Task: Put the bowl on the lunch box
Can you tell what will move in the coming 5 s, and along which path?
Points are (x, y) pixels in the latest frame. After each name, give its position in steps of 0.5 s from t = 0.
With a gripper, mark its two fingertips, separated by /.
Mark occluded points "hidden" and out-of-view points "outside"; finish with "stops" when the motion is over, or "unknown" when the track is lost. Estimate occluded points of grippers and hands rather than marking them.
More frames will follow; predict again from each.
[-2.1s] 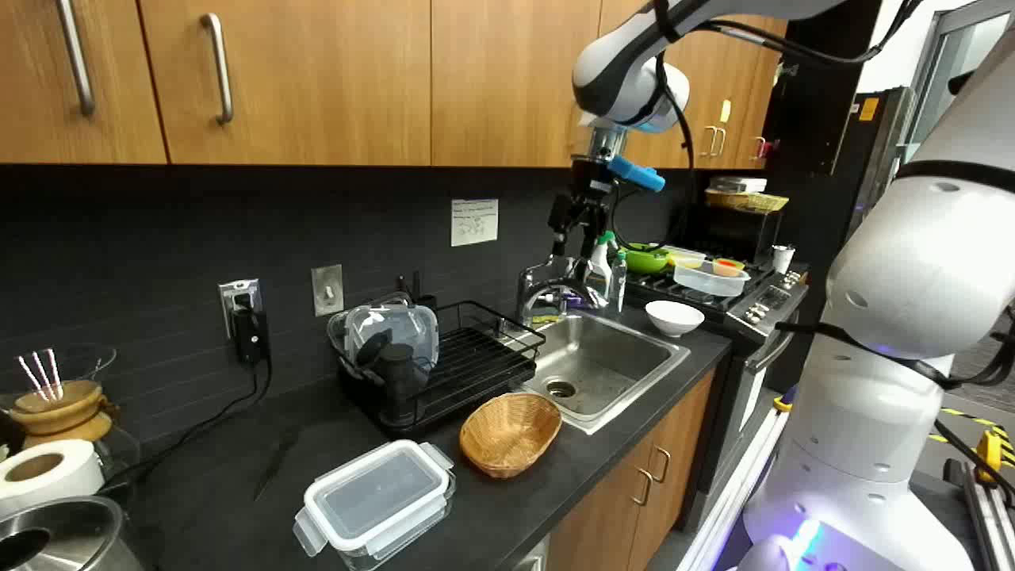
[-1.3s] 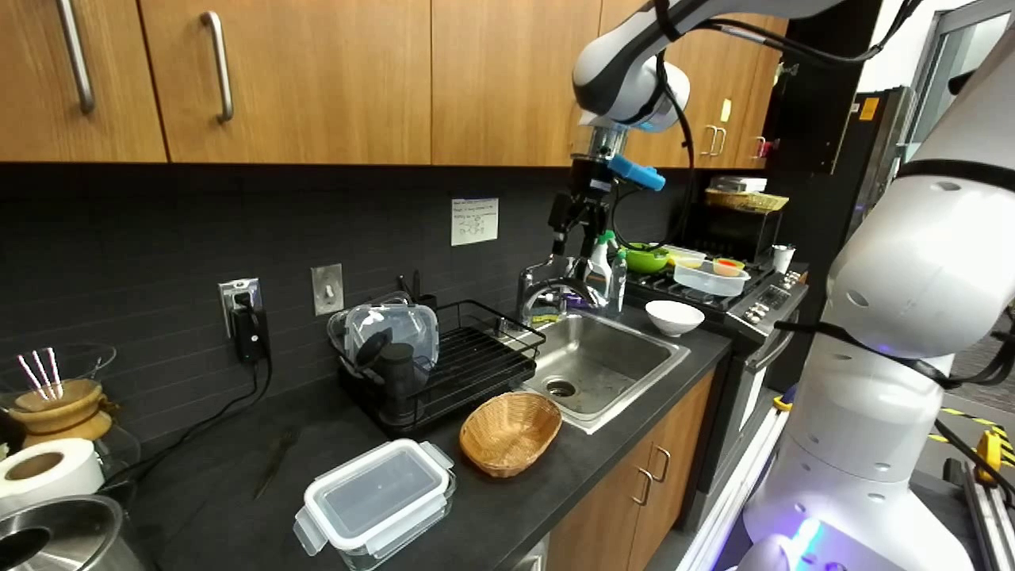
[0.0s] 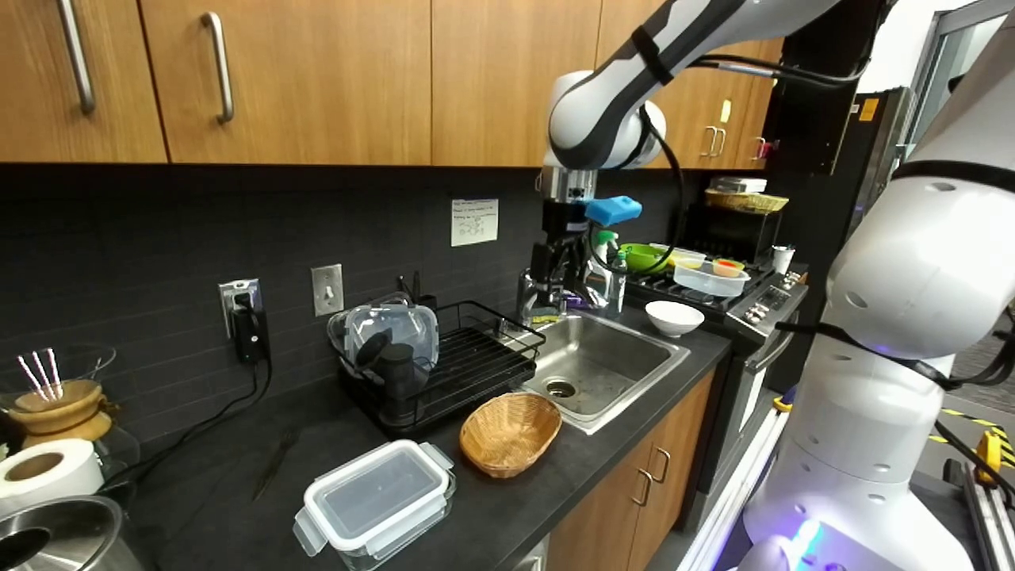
black robot gripper: (538, 303)/(571, 311) (510, 340)/(546, 340) (486, 367)/(524, 360) (469, 381)/(510, 373) (462, 389)/(506, 383) (455, 396)/(502, 393) (454, 400)/(502, 401) (461, 407)/(509, 405) (464, 415)/(510, 405) (454, 411)/(502, 404) (450, 411)/(498, 403)

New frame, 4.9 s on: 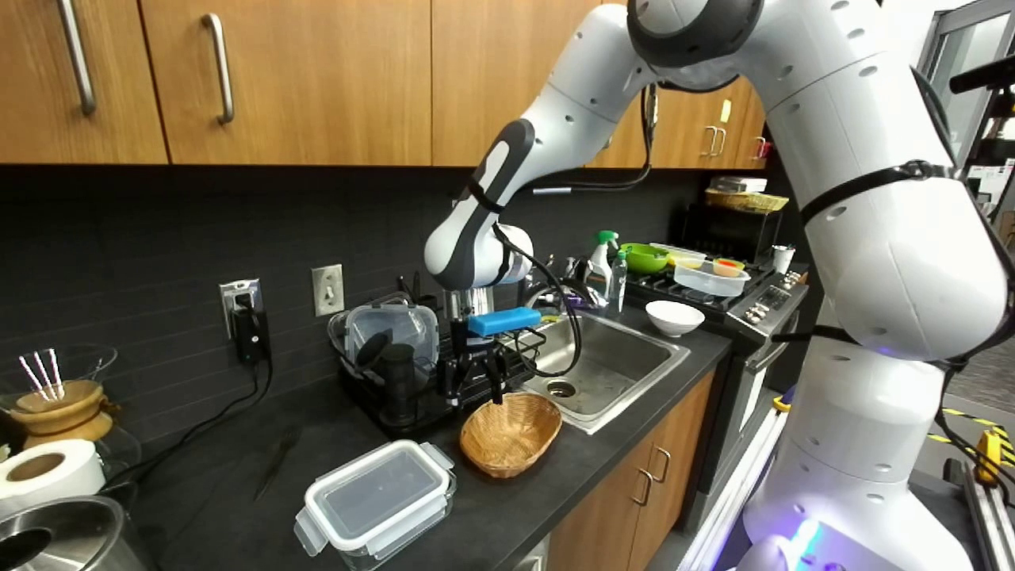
black robot gripper: (450, 411)/(498, 403) (449, 412)/(497, 404) (444, 424)/(490, 416) (443, 434)/(490, 427) (434, 443)/(482, 435) (425, 452)/(474, 441) (425, 452)/(474, 441) (428, 450)/(472, 441) (436, 448)/(466, 443) (448, 444)/(465, 443) (458, 443)/(469, 442)

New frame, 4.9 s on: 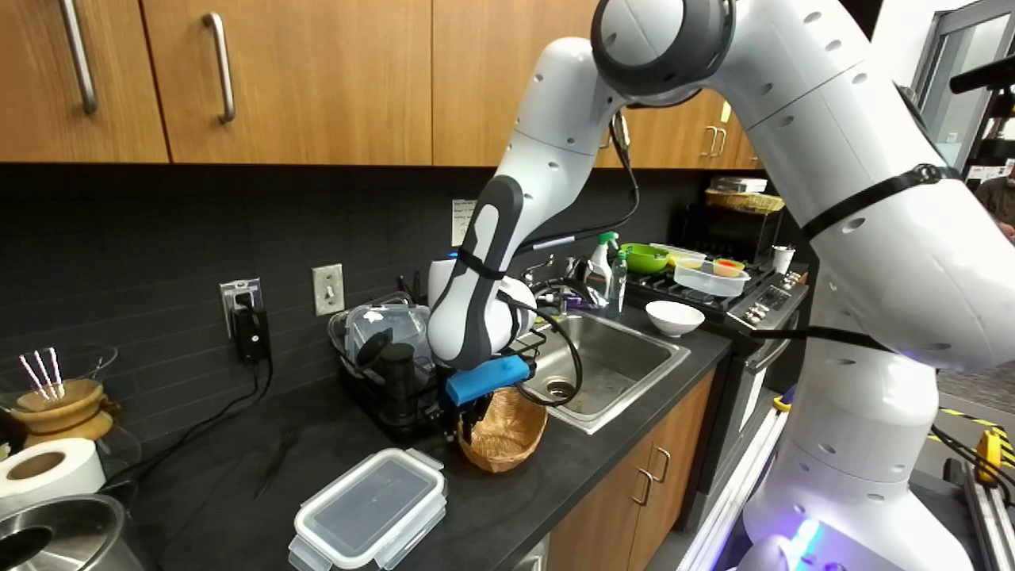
wicker basket bowl: (501, 427) (504, 428) (510, 430) (516, 431) (524, 434) (534, 438) (536, 436) (514, 403) (504, 390) (498, 396) (482, 393)
black robot gripper: (457, 443)/(468, 443) (462, 443)/(471, 441) (469, 445)/(476, 442) (476, 448)/(484, 445) (486, 450)/(493, 447) (495, 450)/(504, 446) (495, 443)/(504, 438) (467, 412)/(477, 407) (456, 401)/(466, 396) (450, 413)/(460, 407) (438, 420)/(446, 414)

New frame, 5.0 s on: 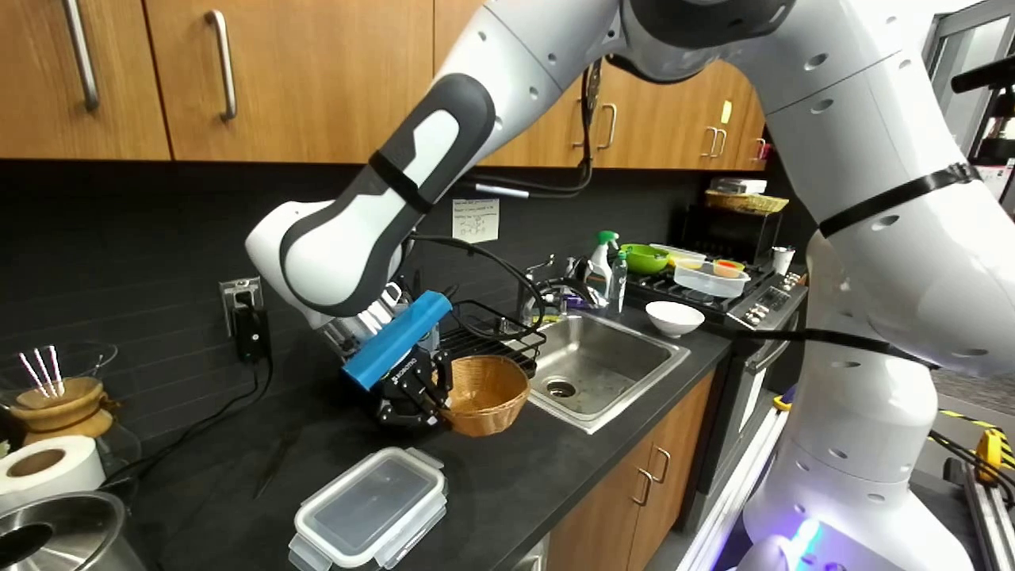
wicker basket bowl: (482, 393) (467, 389) (462, 393) (470, 401) (473, 401) (477, 400) (477, 400) (474, 405) (462, 417) (446, 424) (442, 418)
black robot gripper: (438, 420)/(446, 414) (430, 424)/(437, 417) (427, 430)/(433, 422) (437, 439)/(443, 431) (443, 439)/(450, 431) (449, 438)/(455, 430) (449, 438)/(455, 430) (443, 443)/(449, 435) (427, 455)/(434, 447) (412, 464)/(420, 456) (420, 462)/(427, 454)

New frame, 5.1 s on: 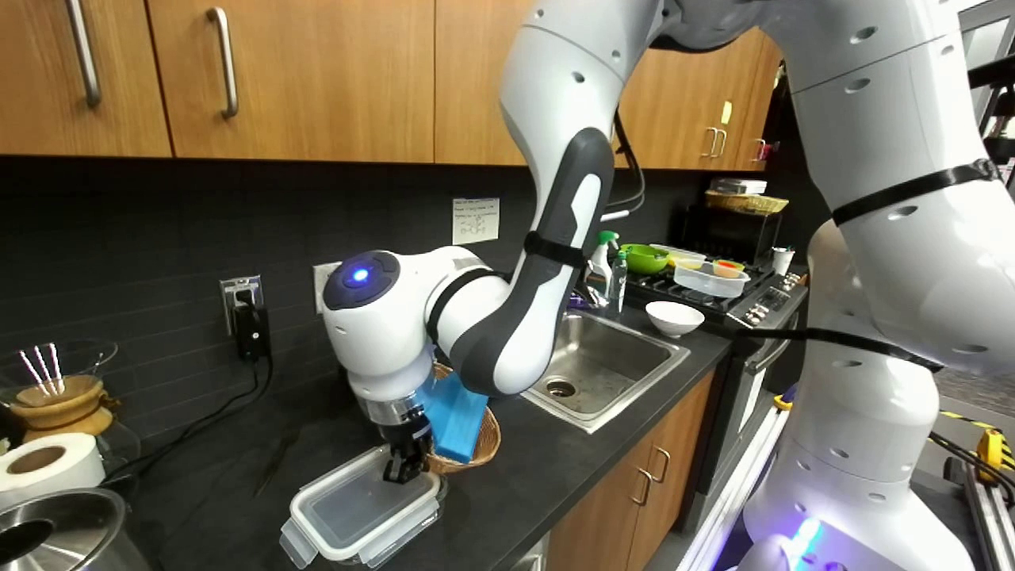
wicker basket bowl: (442, 417) (437, 411) (426, 412) (408, 411) (389, 423) (377, 447) (376, 456) (375, 469) stops
black robot gripper: (422, 462)/(428, 454) (425, 453)/(431, 445) (423, 450)/(429, 442) (408, 447)/(415, 439) (391, 463)/(397, 455) (382, 493)/(388, 485) (380, 504)/(387, 496) (379, 523)/(386, 513) (379, 531)/(385, 522) stops

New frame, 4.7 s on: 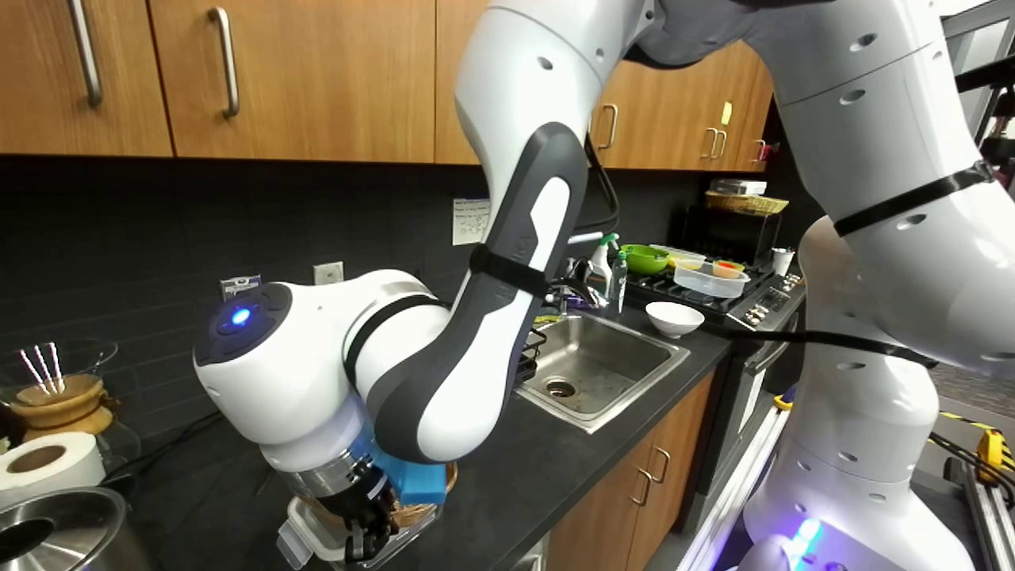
black robot gripper: (379, 531)/(385, 522) (379, 531)/(385, 522) (379, 531)/(385, 522) (379, 532)/(386, 521) (370, 545)/(388, 512) (346, 565)/(370, 499) (326, 569)/(344, 504) (305, 569)/(331, 511) (313, 569)/(342, 519) (333, 569)/(365, 520) (373, 559)/(410, 490)

